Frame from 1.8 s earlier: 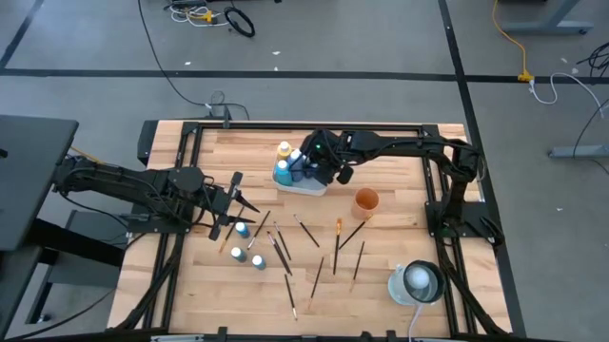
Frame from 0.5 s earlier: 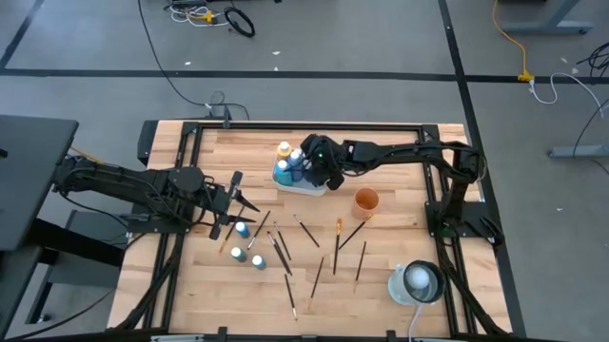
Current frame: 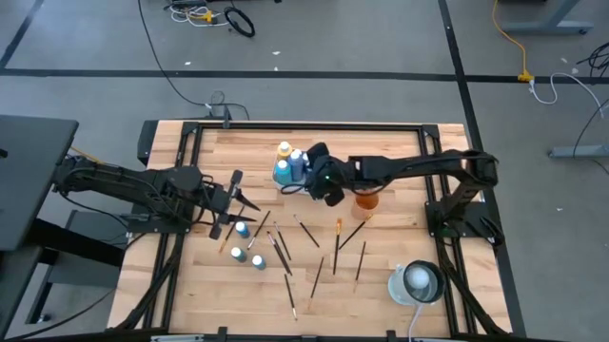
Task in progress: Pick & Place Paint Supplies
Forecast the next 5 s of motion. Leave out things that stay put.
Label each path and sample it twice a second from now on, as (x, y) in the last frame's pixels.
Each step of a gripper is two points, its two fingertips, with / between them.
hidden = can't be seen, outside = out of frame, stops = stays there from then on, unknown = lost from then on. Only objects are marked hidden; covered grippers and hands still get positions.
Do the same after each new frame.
small blue paint bottle: (243, 230) (243, 230) (243, 230) (243, 230) (243, 230) (243, 230) (245, 229) (253, 223) (272, 202) (292, 182) (294, 177)
robot's left gripper: (261, 210)/(257, 220) (261, 207)/(258, 217) (264, 205)/(263, 215) (271, 213)/(269, 224) (262, 224)/(259, 238) (247, 219)/(247, 232) (242, 222)/(242, 232) (254, 217)/(254, 225) (282, 198)/(283, 206) (298, 179)/(300, 187) (291, 171)/(294, 178)
robot's right gripper: (312, 180)/(307, 167) (324, 207)/(323, 191) (307, 206)/(307, 190) (304, 204)/(305, 188) (303, 211)/(304, 196) (302, 212)/(303, 197) (302, 212)/(303, 197) (300, 212)/(301, 197) (299, 208)/(301, 193) (316, 198)/(320, 184) (316, 198)/(320, 184)

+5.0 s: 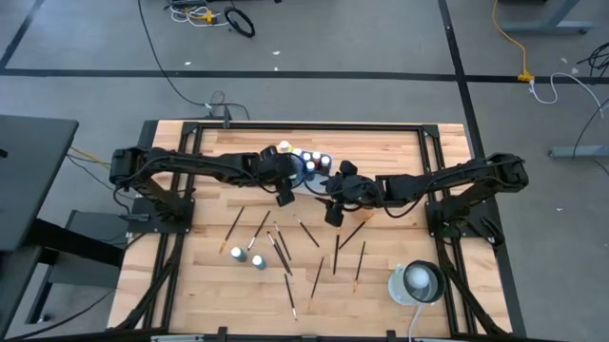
robot's left gripper: (291, 171)/(293, 178) (288, 173)/(290, 180) (288, 169)/(291, 176) (288, 168)/(291, 176) (288, 168)/(290, 177) (288, 168)/(291, 179) (286, 190)/(286, 203) (270, 244)/(264, 257) (263, 254)/(260, 269) (263, 252)/(259, 269) (263, 252)/(260, 261)
robot's right gripper: (316, 198)/(320, 184) (315, 198)/(320, 184) (308, 197)/(312, 184) (300, 183)/(301, 180) (299, 182)/(299, 182) (300, 183)/(300, 182) (300, 183)/(300, 183) (300, 184)/(300, 184) stops

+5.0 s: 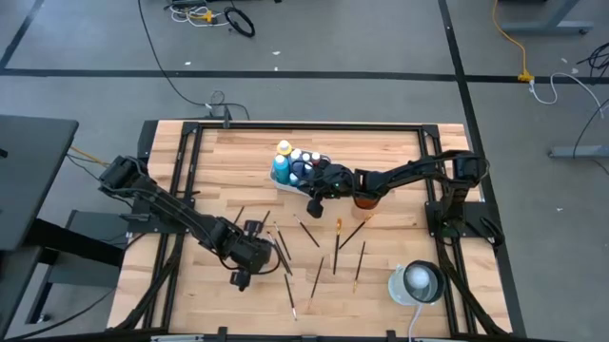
small teal paint bottle: hidden (298, 214) (300, 201) (303, 186) (305, 174) hidden hidden hidden hidden hidden hidden
robot's left gripper: (262, 254)/(260, 262) (290, 224)/(289, 233) (308, 181)/(308, 189) (300, 173)/(301, 181) (298, 171)/(299, 179) (300, 170)/(301, 178) (299, 172)/(300, 180) (300, 171)/(301, 179) (294, 176)/(295, 184) (297, 173)/(298, 182) (296, 175)/(295, 186)
robot's right gripper: (298, 188)/(298, 187) (313, 185)/(313, 184) (323, 184)/(324, 184) (323, 184)/(324, 184) (323, 184)/(323, 184) (322, 184)/(323, 183) (321, 182)/(321, 181) (320, 182)/(320, 182) (319, 181)/(320, 180) (318, 182)/(318, 181) (316, 185)/(316, 185)

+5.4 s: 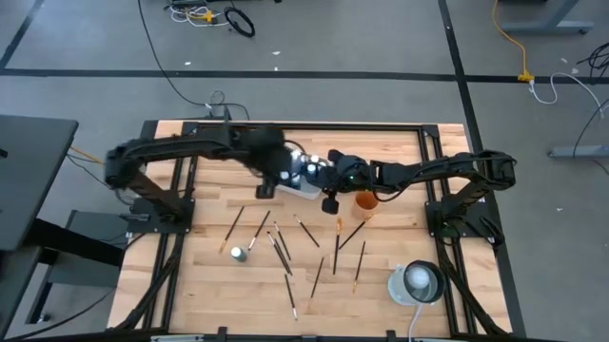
robot's left gripper: (288, 172)/(286, 183) (273, 192)/(270, 204) (265, 210)/(259, 220) (247, 250)/(236, 259) (245, 258)/(235, 266) (242, 258)/(235, 263) (252, 246)/(246, 253) (252, 244)/(246, 251) (255, 244)/(246, 255) (248, 254)/(240, 266) (249, 249)/(243, 258)
robot's right gripper: (309, 183)/(309, 181) (304, 195)/(305, 185) (302, 196)/(302, 186) (299, 195)/(299, 185) (298, 203)/(296, 193) (299, 213)/(296, 203) stops

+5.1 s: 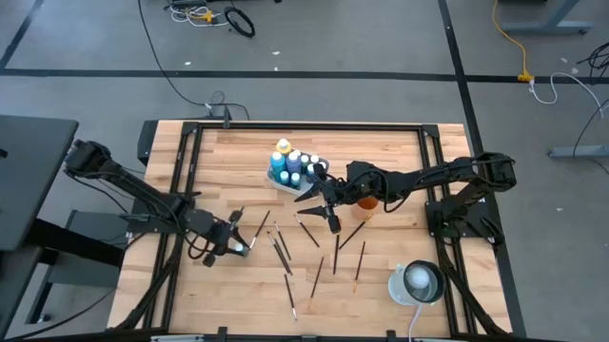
small green paint bottle: (243, 250) (260, 227) (276, 208) (287, 200) (290, 196) (291, 194) (293, 183) (303, 178) (312, 177) stops
robot's left gripper: (249, 248)/(245, 255) (264, 229)/(262, 237) (282, 204)/(281, 213) (292, 192)/(293, 200) (296, 189)/(297, 197) (297, 184)/(298, 195) (293, 171)/(297, 186) (279, 162)/(283, 177) stops
robot's right gripper: (297, 212)/(295, 202) (297, 213)/(294, 203) (288, 213)/(287, 197) (286, 210)/(285, 195) (285, 203)/(285, 192) (286, 202)/(286, 192) (290, 192)/(292, 182) (307, 174)/(312, 166) stops

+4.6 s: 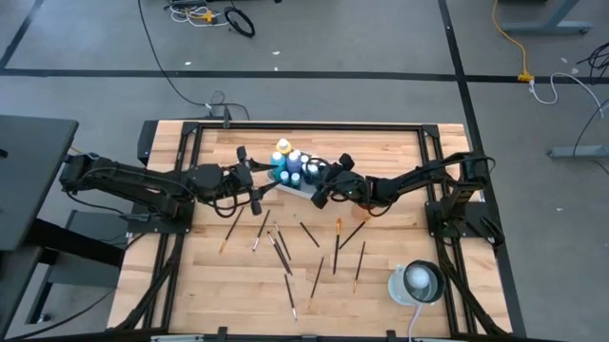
wide orange-tipped paintbrush: (337, 246) (337, 246) (337, 246) (337, 246) (337, 246) (337, 246) (337, 246) hidden hidden hidden (324, 240)
robot's right gripper: (310, 175)/(317, 166) (309, 175)/(316, 165) (303, 202)/(304, 190) (303, 223)/(302, 210) (341, 243)/(336, 231) (354, 252)/(349, 242) (352, 244)/(347, 235) (349, 243)/(347, 239) (342, 249)/(341, 248) (327, 249)/(327, 248) (321, 236)/(321, 235)

